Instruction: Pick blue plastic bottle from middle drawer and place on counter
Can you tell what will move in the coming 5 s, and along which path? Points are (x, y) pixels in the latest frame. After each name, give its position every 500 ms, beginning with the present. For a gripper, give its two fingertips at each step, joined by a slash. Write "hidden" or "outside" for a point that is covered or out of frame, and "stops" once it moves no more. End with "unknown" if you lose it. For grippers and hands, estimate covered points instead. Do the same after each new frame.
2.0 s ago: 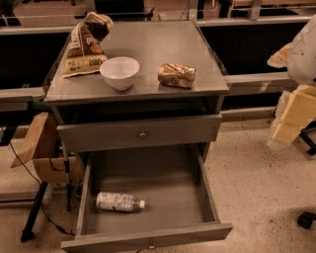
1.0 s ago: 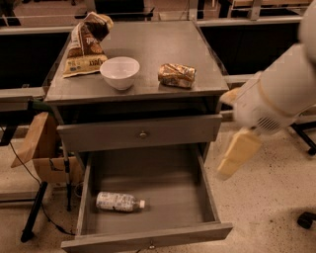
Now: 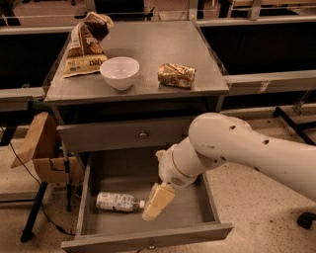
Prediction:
clear plastic bottle with blue and white label: (120, 202) (120, 202) (120, 202) (120, 202) (120, 202) (120, 202) (120, 202) (120, 202) (118, 201) (125, 196) (135, 188)
robot gripper with yellow fingers: (146, 218)/(157, 154) (144, 216)/(155, 152) (135, 205)/(147, 150) (125, 198)/(138, 153) (122, 202)/(134, 160) (122, 208)/(132, 166) (122, 219)/(132, 177) (119, 217)/(127, 185) (118, 212)/(125, 191) (126, 207)/(131, 189) (137, 199)/(142, 180)

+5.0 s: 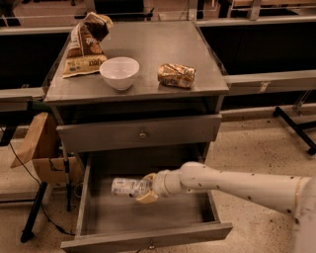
clear plastic bottle with blue and white label: (135, 188) (141, 173) (142, 149) (141, 122) (141, 96) (142, 71) (142, 46) (159, 28) (175, 10) (173, 16) (169, 30)
robot gripper with yellow fingers: (137, 199)/(142, 180) (145, 184)/(150, 163) (148, 161)/(153, 138) (148, 135)/(154, 109) (150, 110)/(155, 83) (151, 86)/(155, 58) (153, 61)/(156, 33) (168, 42)/(171, 17) (183, 23)/(186, 1) (179, 30)/(183, 7) (174, 42)/(178, 21)

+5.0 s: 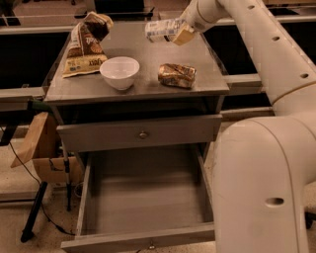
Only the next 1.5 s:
clear plastic bottle with blue and white label: (169, 30) (167, 40) (168, 43) (168, 44)
robot gripper with yellow fingers: (174, 42)/(178, 21) (173, 51)/(176, 31) (173, 54)/(176, 34) (173, 54)/(176, 35)

